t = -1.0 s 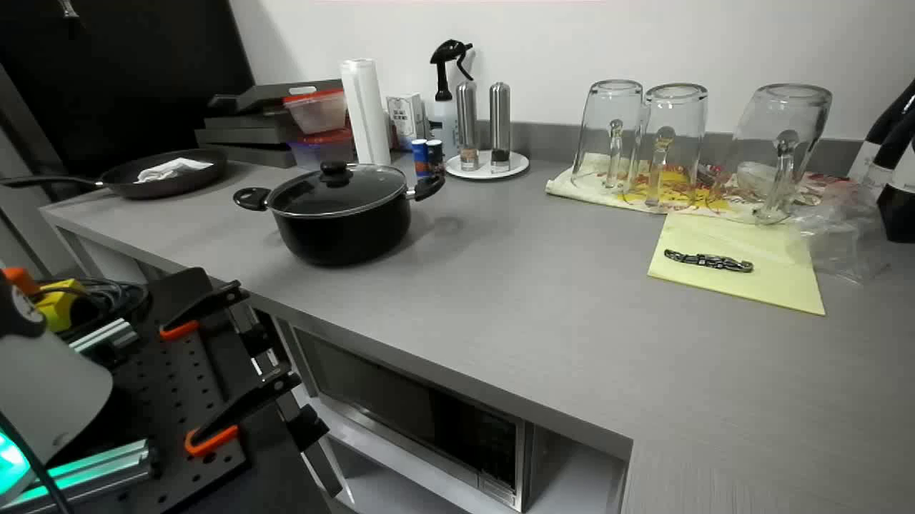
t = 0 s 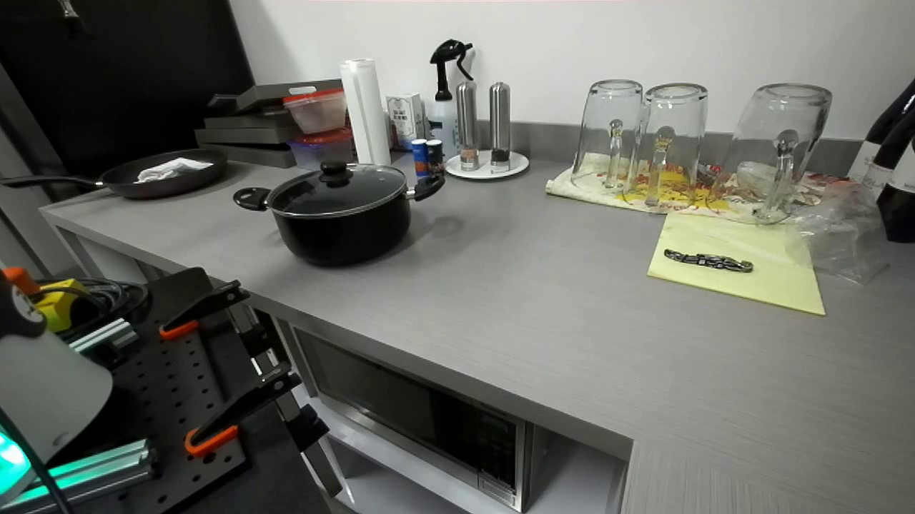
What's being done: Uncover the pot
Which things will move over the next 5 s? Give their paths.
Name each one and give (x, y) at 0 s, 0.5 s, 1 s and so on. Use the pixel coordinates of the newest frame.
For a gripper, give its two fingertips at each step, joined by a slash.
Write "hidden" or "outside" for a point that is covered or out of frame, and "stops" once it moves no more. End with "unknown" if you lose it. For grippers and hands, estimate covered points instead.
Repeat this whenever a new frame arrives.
glass pot lid with black knob: (337, 188) (337, 188) (337, 188) (337, 188) (337, 188) (337, 188) (337, 188) (337, 188) (337, 188) (338, 184) (343, 161)
gripper: outside outside (330, 13)/(263, 33) (332, 62)/(268, 70) (337, 99)/(279, 103) (332, 127)/(277, 131) (338, 141)/(286, 148) (347, 153)/(300, 163) (348, 163)/(313, 172) (346, 166)/(322, 172) (347, 144)/(324, 151)

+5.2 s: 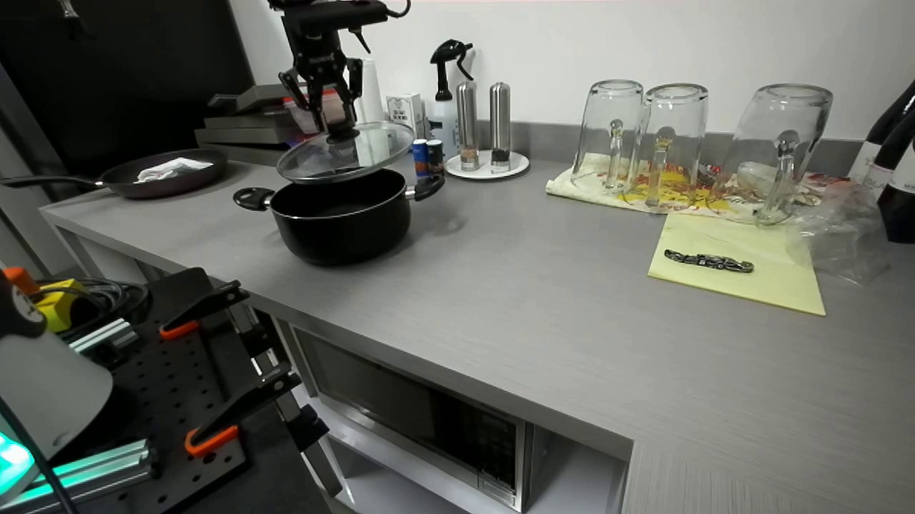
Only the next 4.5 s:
glass pot lid with black knob: (345, 151) (382, 139) (433, 136) (479, 147) (503, 171) (519, 199) (520, 234) (521, 260) stops
gripper: (351, 127)/(328, 134) (386, 112)/(362, 120) (439, 105)/(412, 113) (493, 114)/(461, 120) (517, 144)/(485, 144) (535, 175)/(508, 169) (538, 218)/(516, 209) (530, 246)/(514, 233) (532, 248)/(518, 234) (543, 240)/(520, 218)

